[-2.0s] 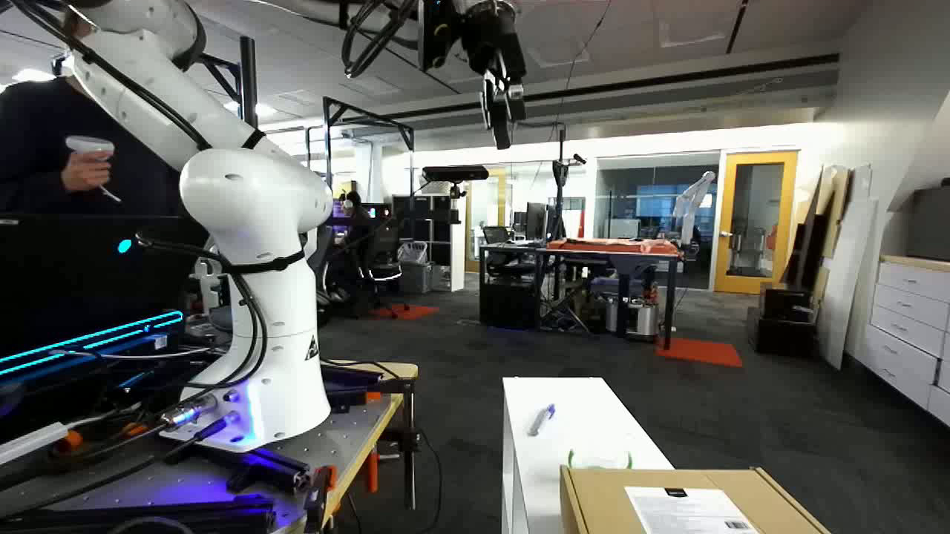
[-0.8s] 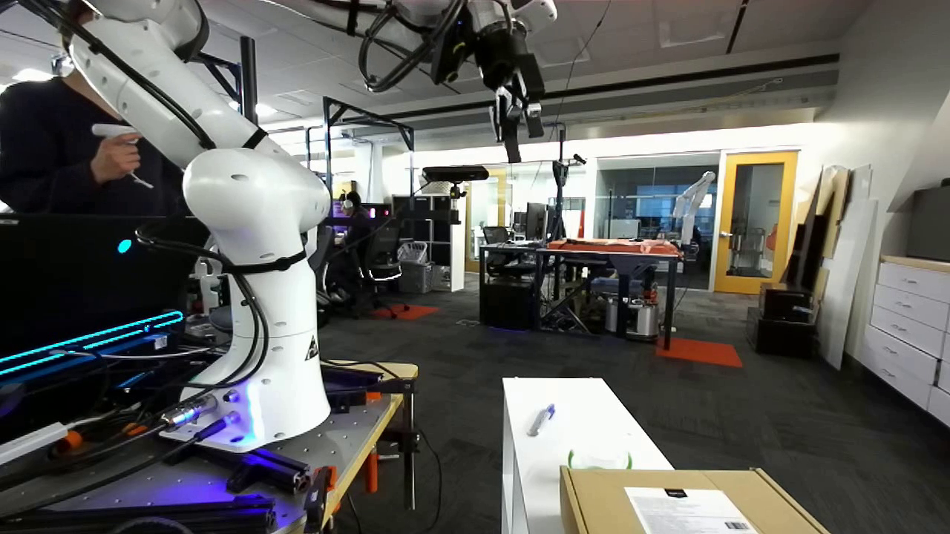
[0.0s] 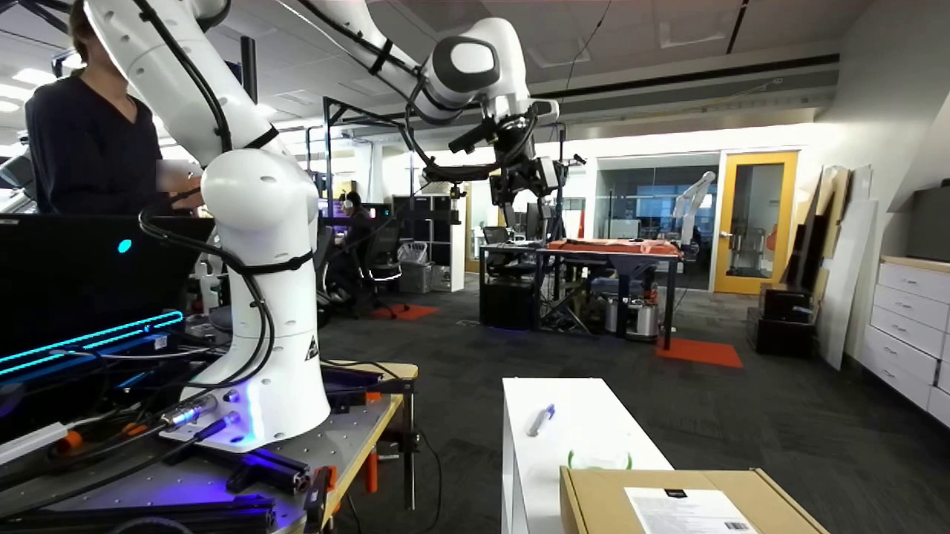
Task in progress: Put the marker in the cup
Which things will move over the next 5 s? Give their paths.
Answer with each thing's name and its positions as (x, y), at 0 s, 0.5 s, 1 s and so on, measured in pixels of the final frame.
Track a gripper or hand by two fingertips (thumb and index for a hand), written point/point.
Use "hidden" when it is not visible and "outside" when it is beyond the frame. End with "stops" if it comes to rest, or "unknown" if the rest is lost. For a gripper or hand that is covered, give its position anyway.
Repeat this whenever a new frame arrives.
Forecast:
operator's hand: (193, 177)/(202, 187) (210, 193)/(219, 203) (218, 217)/(227, 227) (200, 179)/(210, 191) (144, 85)/(158, 99) (160, 106)/(170, 119) (172, 122)/(182, 134) (185, 138)/(194, 150) (198, 152)/(207, 165) (207, 160)/(216, 172) (209, 166)/(219, 178)
gripper: (547, 217)/(515, 225) (538, 256)/(503, 258) (543, 292)/(506, 290) (543, 324)/(506, 319) (544, 324)/(508, 319) (545, 329)/(507, 326) (544, 352)/(505, 350) (554, 368)/(516, 366) (552, 386)/(516, 382) (553, 402)/(517, 396) (556, 412)/(521, 407)

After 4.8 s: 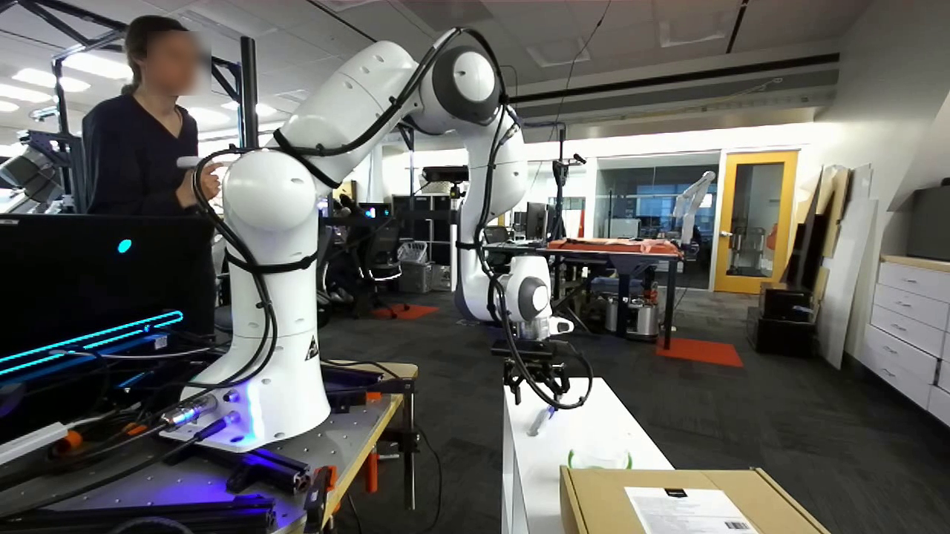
marker with blue cap: (542, 420) (542, 420) (542, 420) (542, 420) (545, 420) (551, 421) (559, 415) (568, 394) (572, 379) stops
operator's hand: (209, 165)/(220, 177) (208, 169)/(219, 181) (206, 164)/(216, 176) (202, 166)/(211, 179) (193, 158)/(203, 171) (183, 143)/(193, 156) (169, 122)/(180, 135) (163, 108)/(174, 122) (162, 105)/(173, 119) (156, 100)/(167, 115) (154, 108)/(165, 123)
gripper: (556, 408)/(520, 403) (556, 421)/(520, 415) (560, 427)/(524, 421) (562, 427)/(532, 421) (553, 427)/(540, 424) (551, 426)/(544, 425) (561, 423)/(554, 422) (572, 399)/(565, 398) (568, 386)/(561, 385) (568, 387)/(560, 386) (579, 386)/(571, 385)

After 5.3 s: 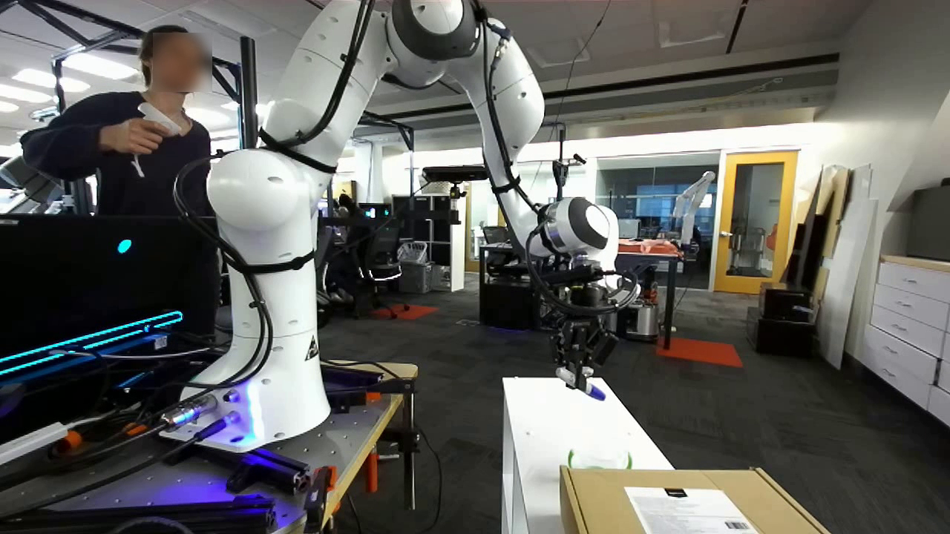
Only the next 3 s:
marker with blue cap: (580, 384) (568, 405) (578, 411) (590, 416) (596, 423) (599, 449) (600, 461)
operator's hand: (156, 119)/(166, 133) (173, 137)/(183, 150) (186, 141)/(196, 155) (199, 145)/(208, 160) (199, 151)/(208, 166) (191, 152)/(200, 167) (181, 133)/(192, 148)
gripper: (581, 390)/(573, 390) (568, 411)/(559, 410) (571, 417)/(562, 416) (593, 418)/(582, 417) (603, 431)/(592, 431) (608, 442)/(592, 442) (623, 440)/(580, 439)

